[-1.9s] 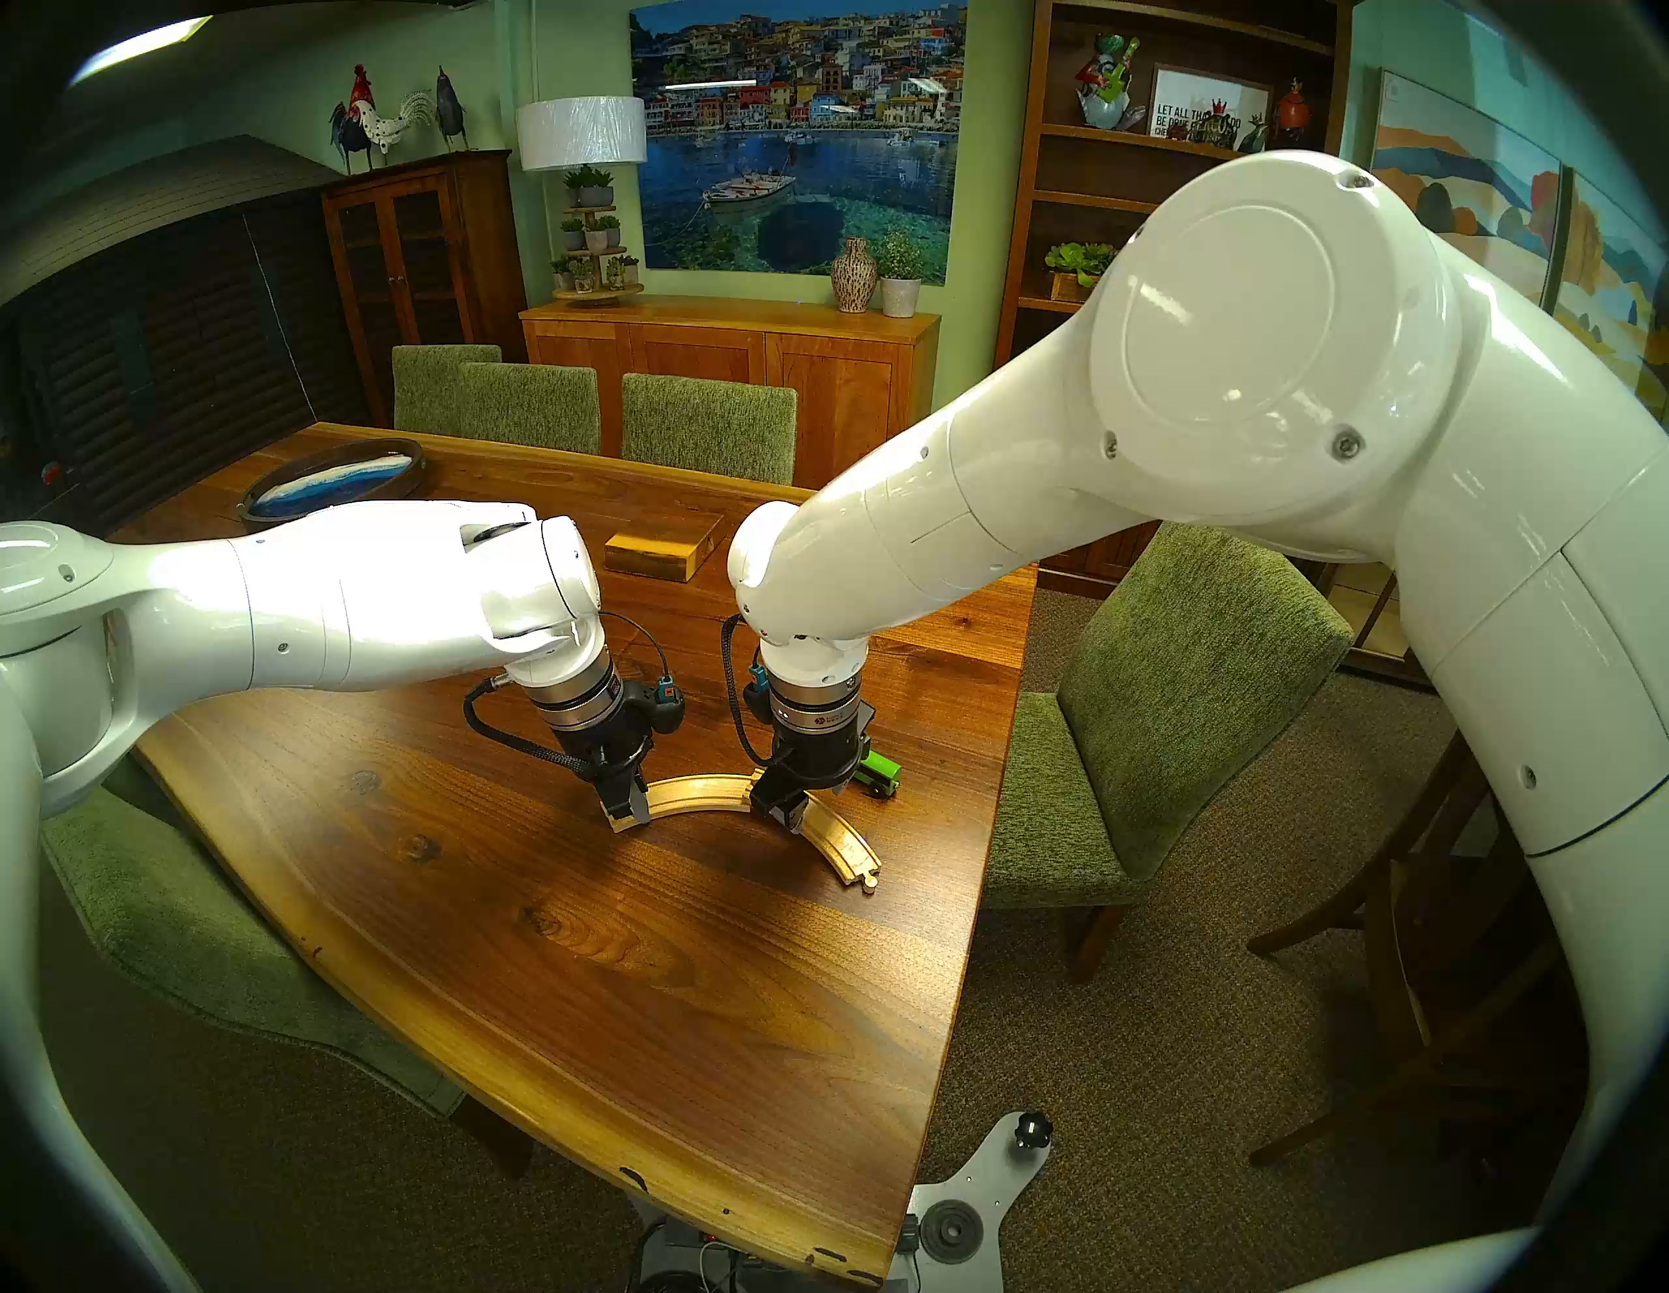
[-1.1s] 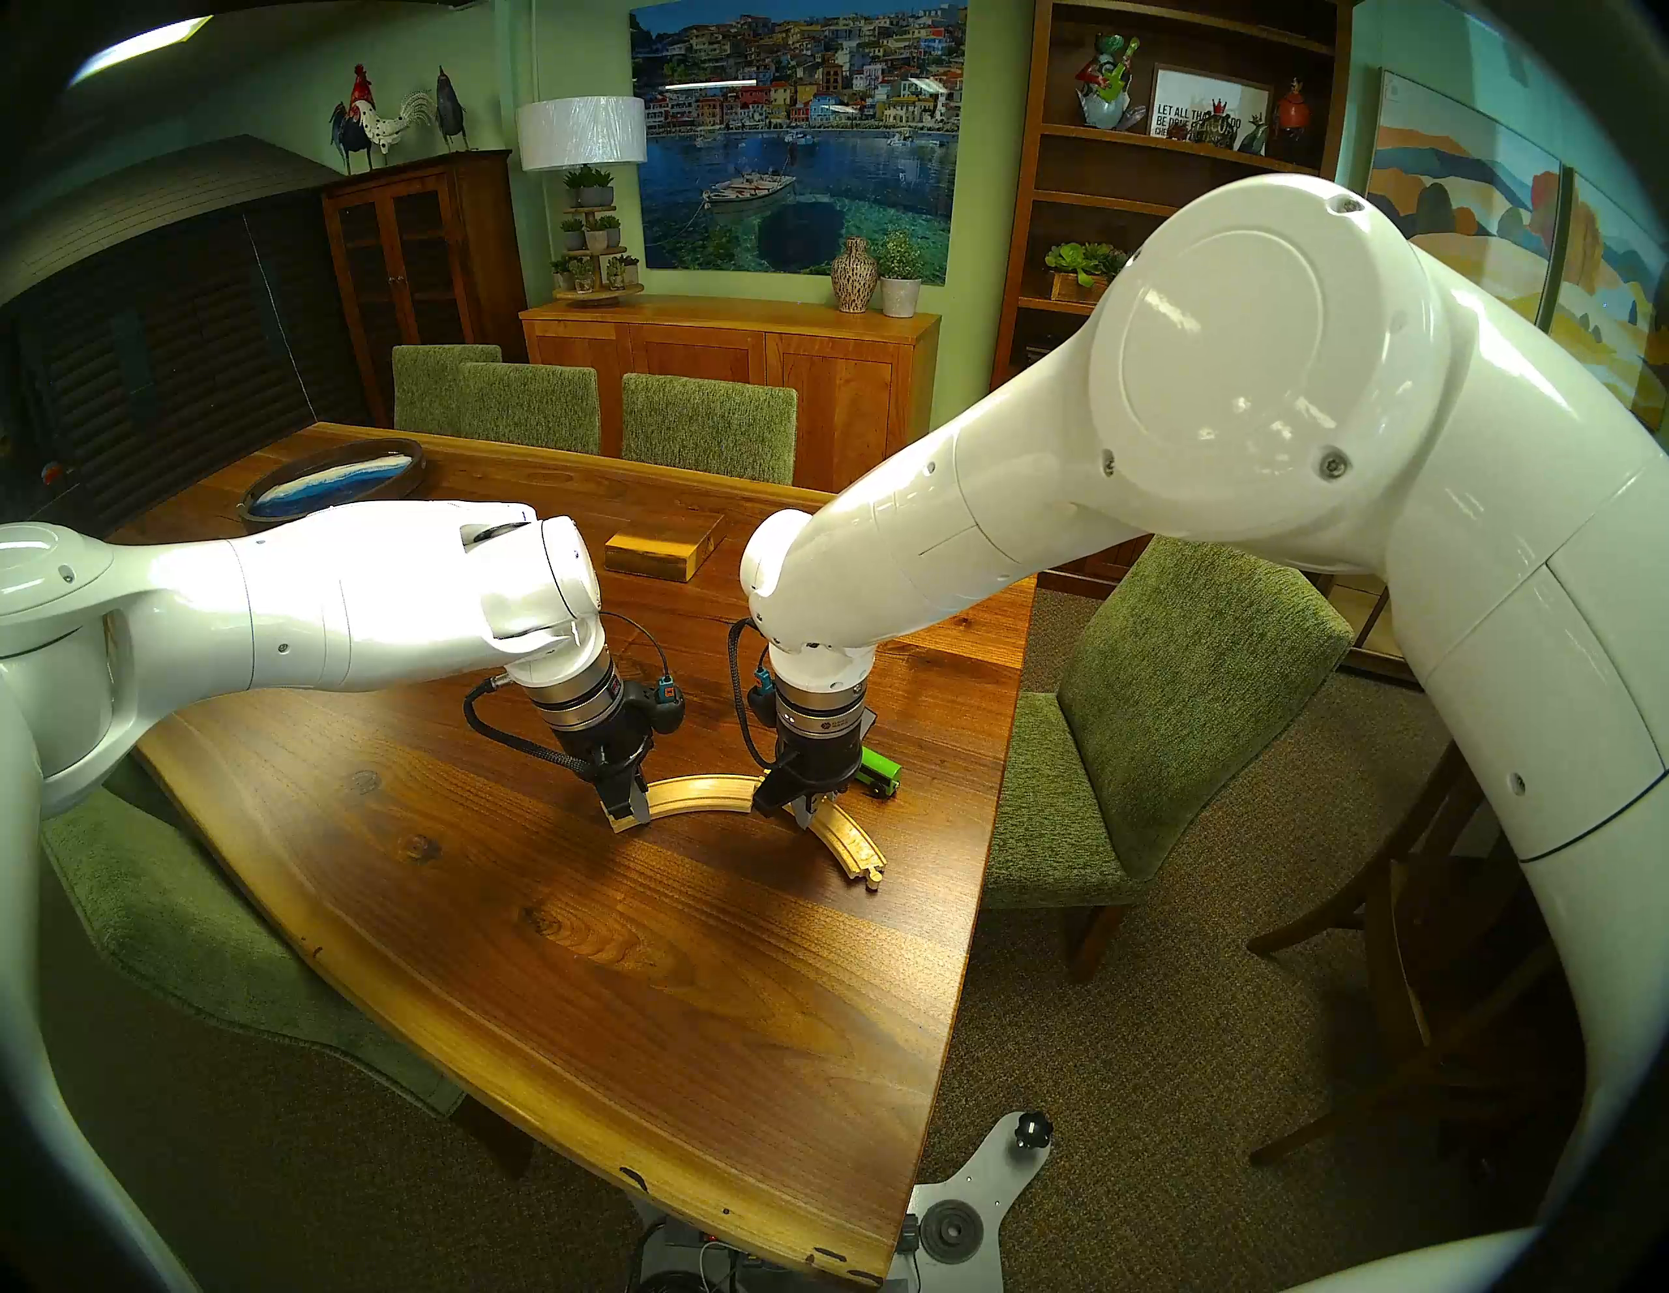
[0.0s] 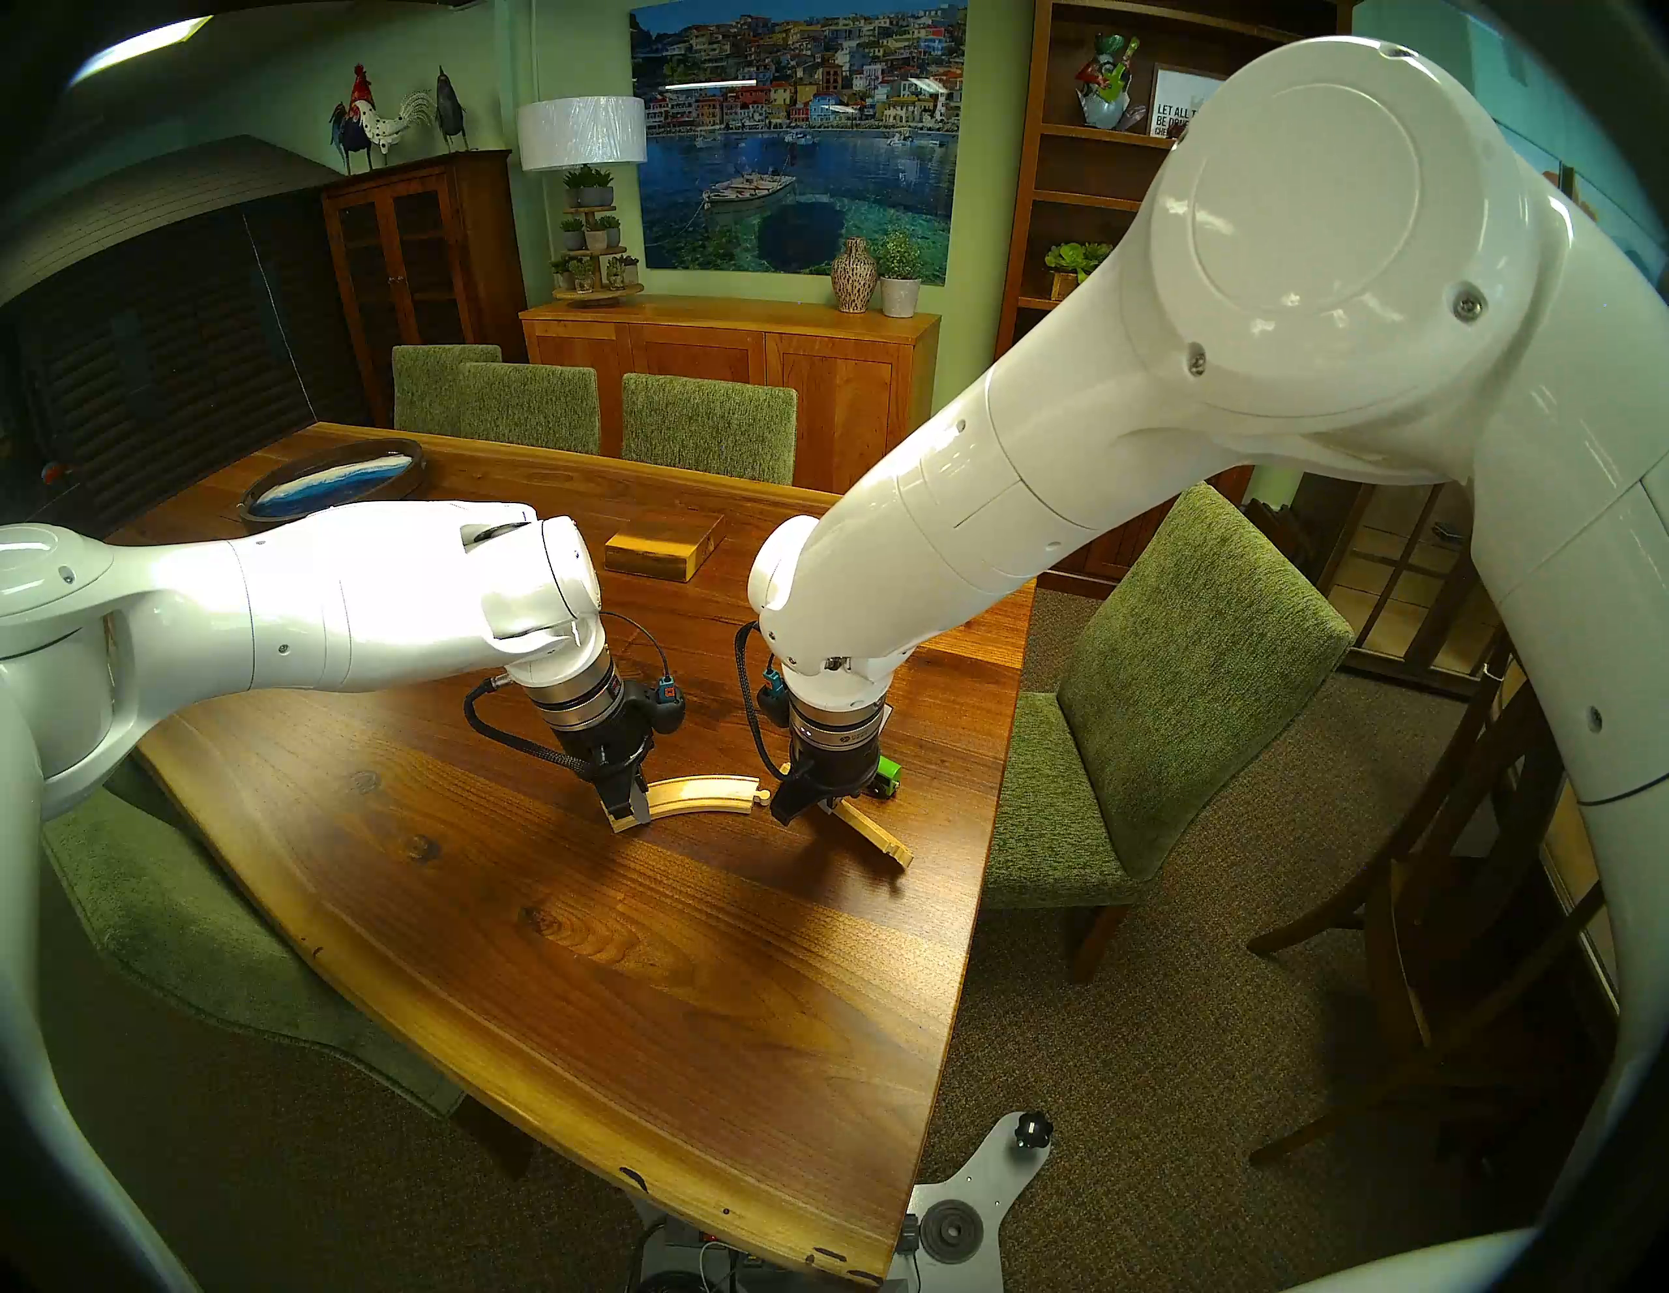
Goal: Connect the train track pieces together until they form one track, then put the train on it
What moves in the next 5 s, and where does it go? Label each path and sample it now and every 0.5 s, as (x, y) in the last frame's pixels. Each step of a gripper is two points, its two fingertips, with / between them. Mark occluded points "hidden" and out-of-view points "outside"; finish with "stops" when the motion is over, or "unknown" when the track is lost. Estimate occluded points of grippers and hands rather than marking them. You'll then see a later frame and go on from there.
robot's right gripper: (833, 789)/(832, 790) (828, 783)/(827, 785) (825, 785)/(824, 787) (835, 781)/(808, 816) (829, 784)/(803, 818) (840, 781)/(815, 813) (839, 780)/(814, 811) (839, 784)/(813, 816) (838, 788)/(812, 820) (834, 799)/(823, 813) (842, 803)/(833, 815)

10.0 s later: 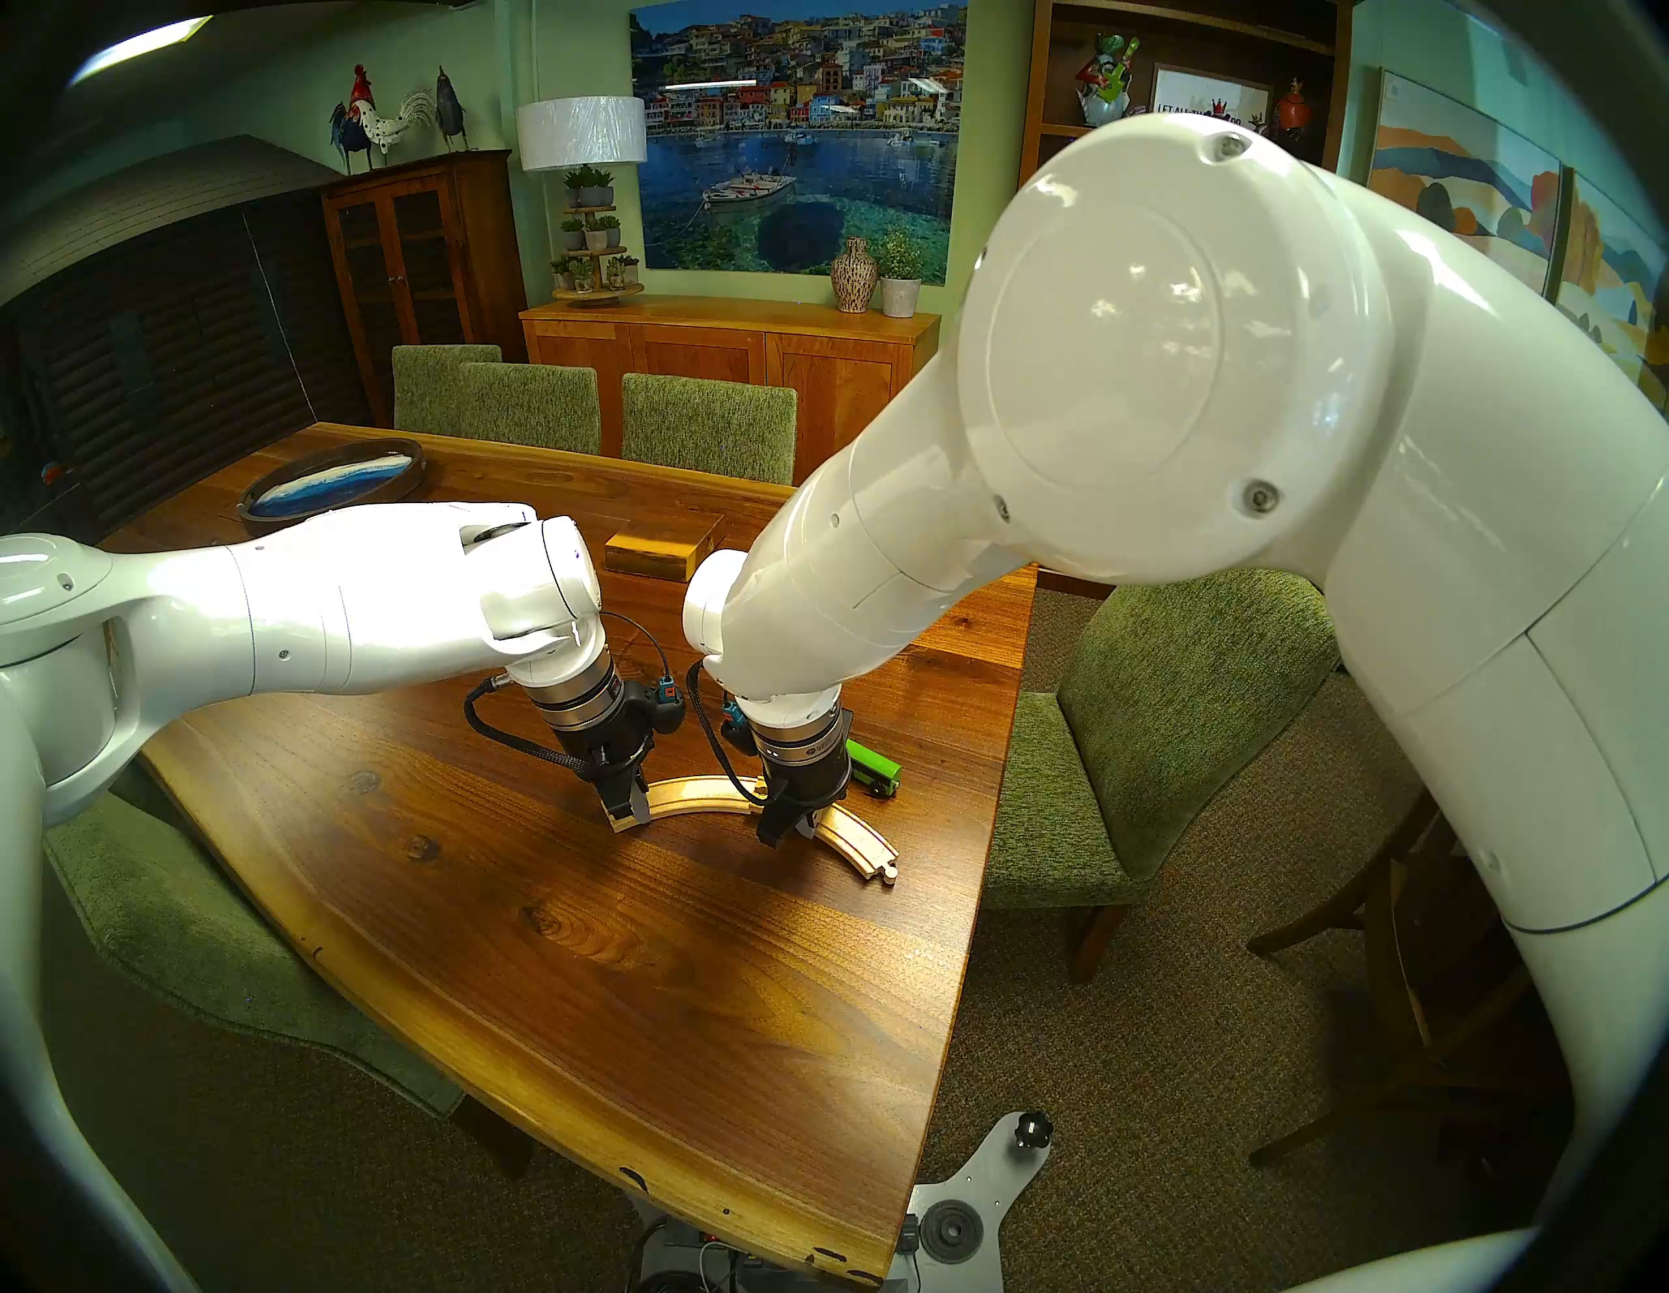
robot's left gripper: (633, 779)/(635, 791) (633, 779)/(635, 791) (633, 779)/(635, 791) (633, 779)/(635, 791) (634, 779)/(636, 791) (633, 779)/(636, 791) (633, 779)/(636, 791) (633, 779)/(636, 791) (633, 780)/(635, 792) (627, 763)/(639, 820) (615, 744)/(628, 801)
robot's right gripper: (819, 797)/(811, 810) (825, 795)/(817, 808) (826, 794)/(818, 807) (820, 798)/(812, 811) (818, 799)/(810, 812) (823, 788)/(805, 817) (830, 782)/(792, 846) (842, 787)/(801, 853) (851, 771)/(809, 838) (851, 756)/(808, 822) (872, 743)/(829, 808)

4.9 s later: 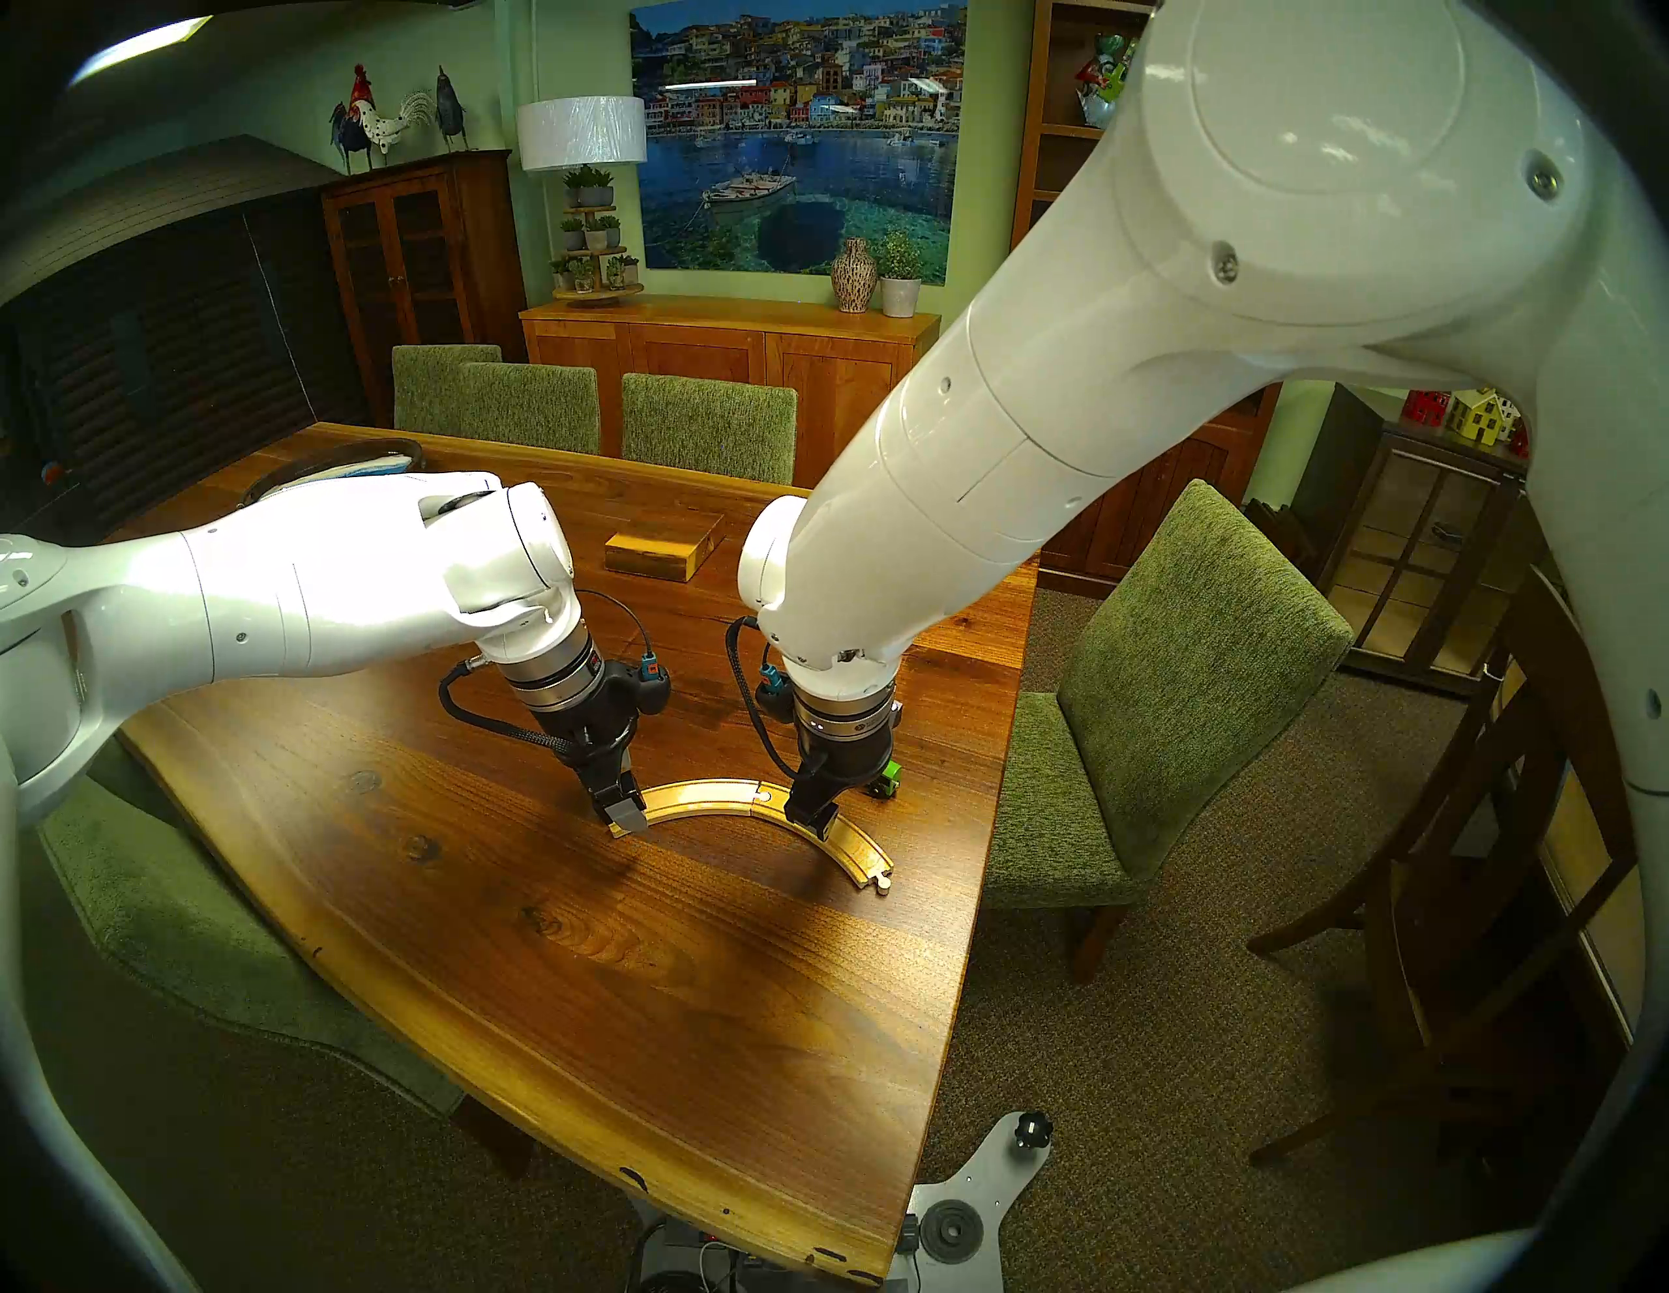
green toy train: (868, 769) (868, 769) (868, 769) (868, 769) (868, 769) (868, 775) (865, 785) (857, 798) (848, 811) (840, 811) (837, 803)
robot's right gripper: (867, 746)/(825, 812) (879, 717)/(837, 779) (893, 695)/(852, 749) (894, 708)/(856, 757) (894, 725)/(857, 773) (886, 743)/(858, 779) (878, 769)/(874, 773) (860, 768)/(857, 772) (855, 792)/(851, 796) (848, 797)/(844, 802) (842, 783)/(837, 788)

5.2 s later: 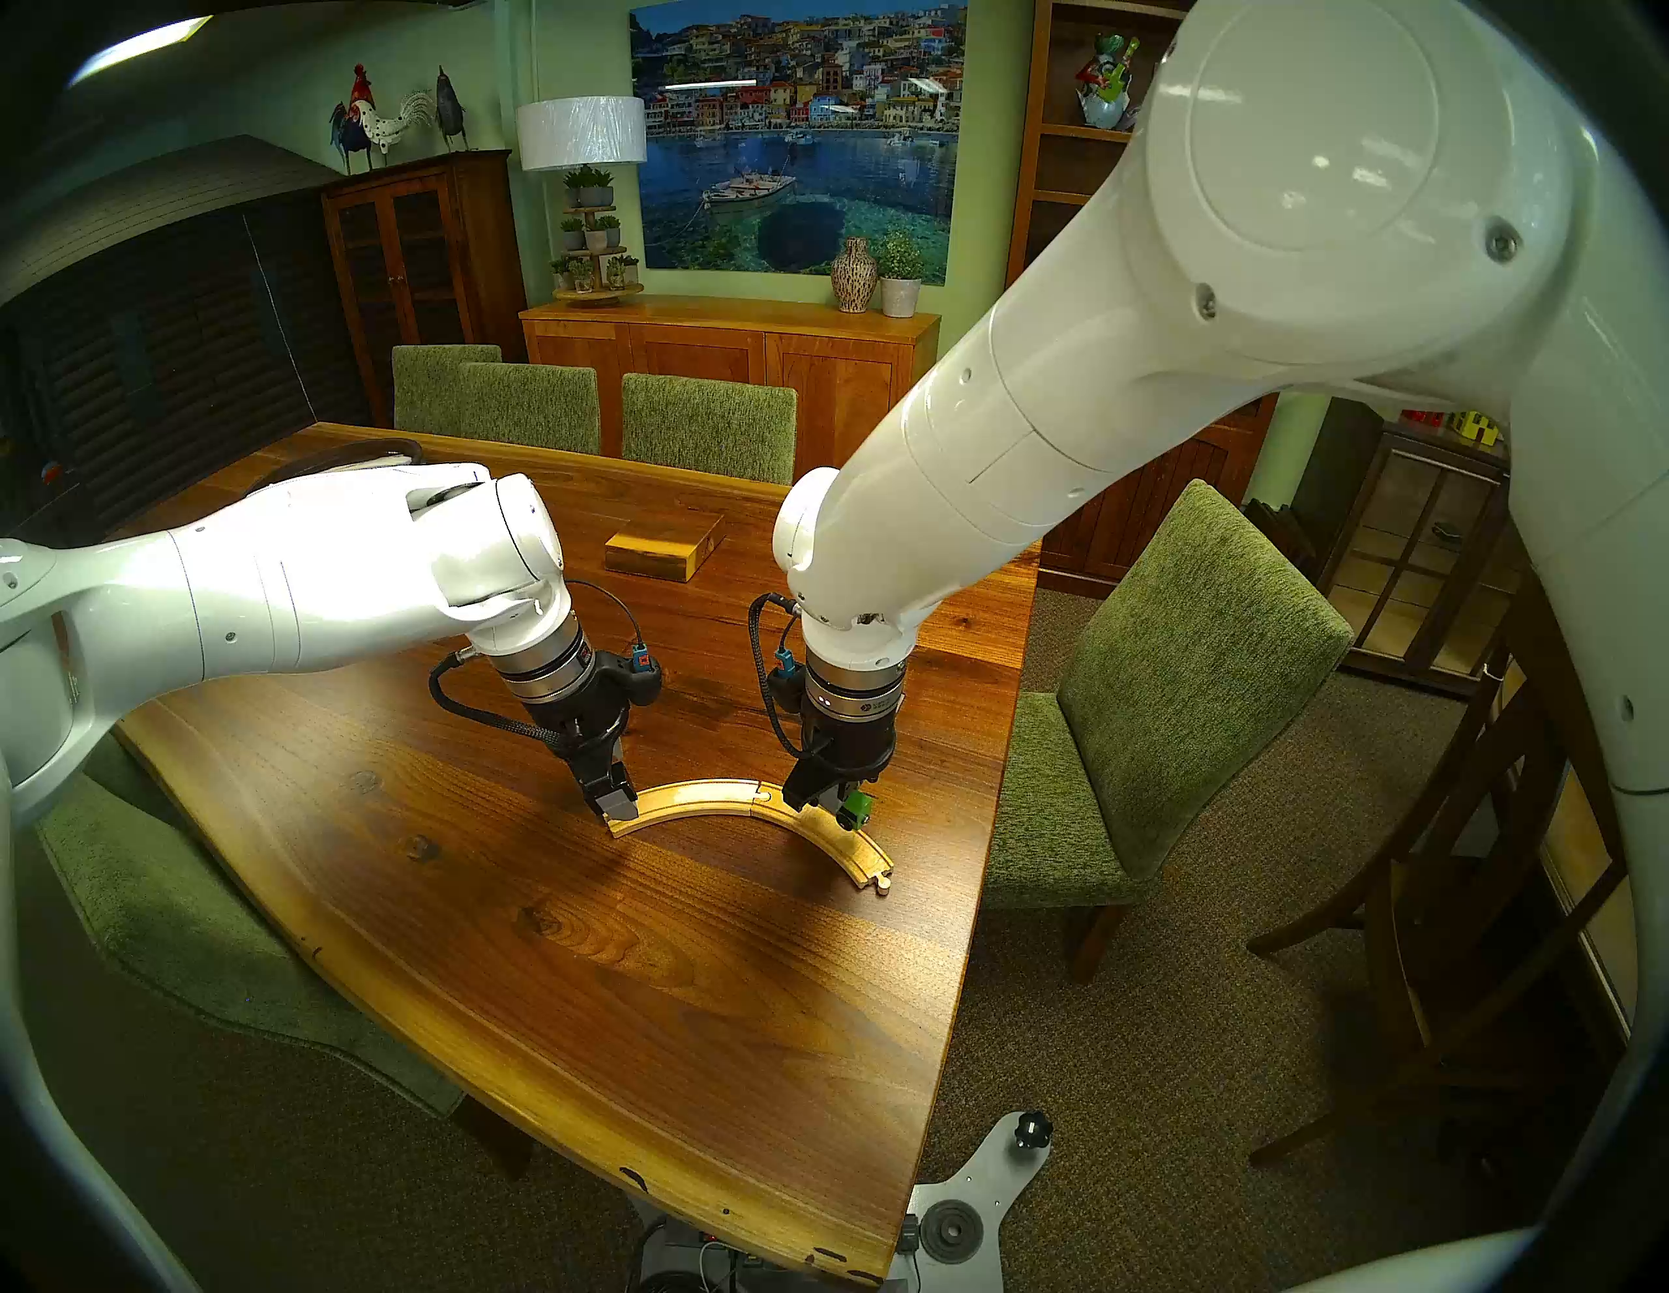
robot's right gripper: (846, 781)/(841, 785) (846, 788)/(842, 792) (848, 795)/(844, 799) (846, 797)/(842, 801) (837, 806)/(833, 810) (836, 805)/(832, 809) (841, 802)/(837, 806) (844, 799)/(840, 803) (845, 804)/(841, 807) (846, 803)/(835, 814) (876, 788)/(824, 840)

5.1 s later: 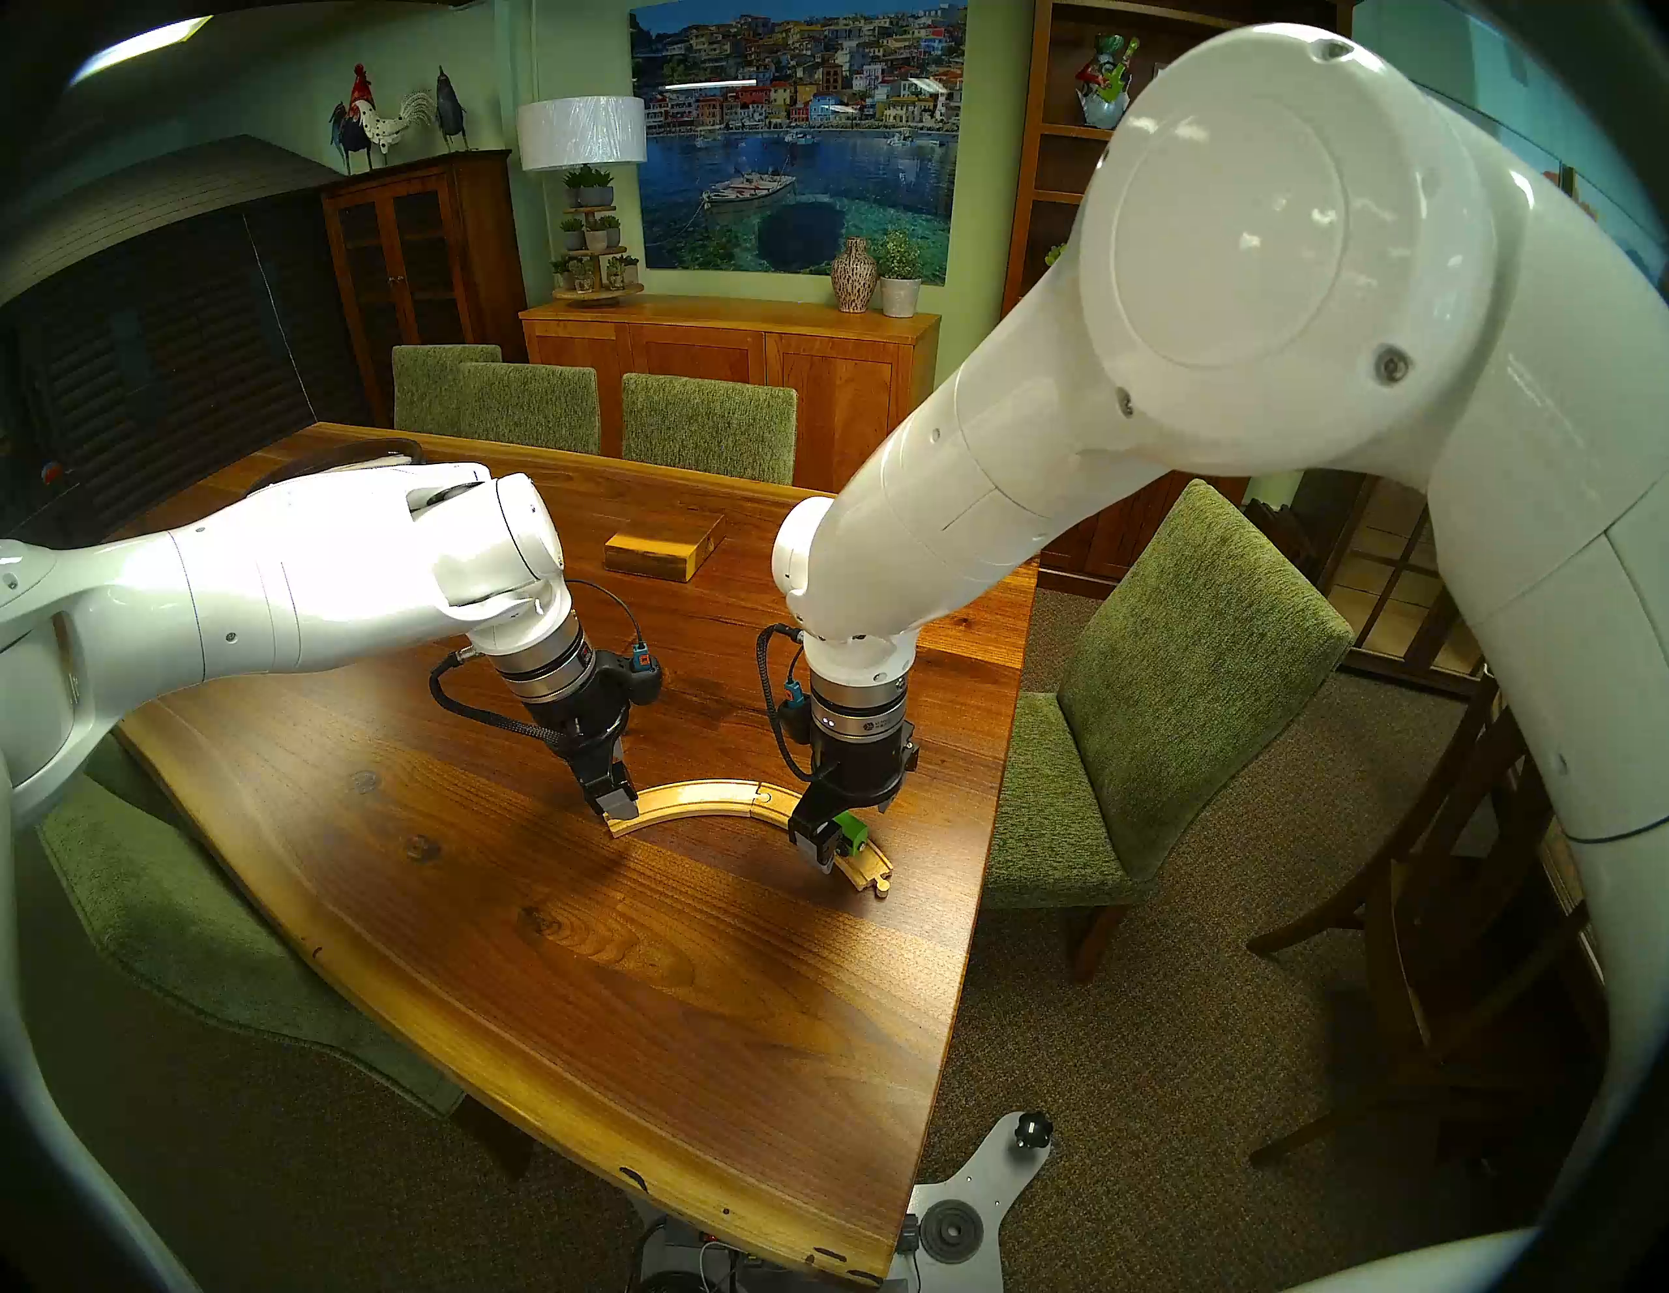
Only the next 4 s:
green toy train: (837, 826) (834, 824) (833, 822) (824, 814) (804, 804) (769, 795) (734, 786) (724, 785) (721, 785)
robot's right gripper: (883, 791)/(831, 844) (903, 803)/(849, 859) (871, 819)/(870, 820) (863, 808)/(861, 810) (839, 812)/(838, 813) (814, 788)/(812, 789) (776, 784)/(775, 785) (769, 793)/(768, 794) (824, 801)/(823, 803)

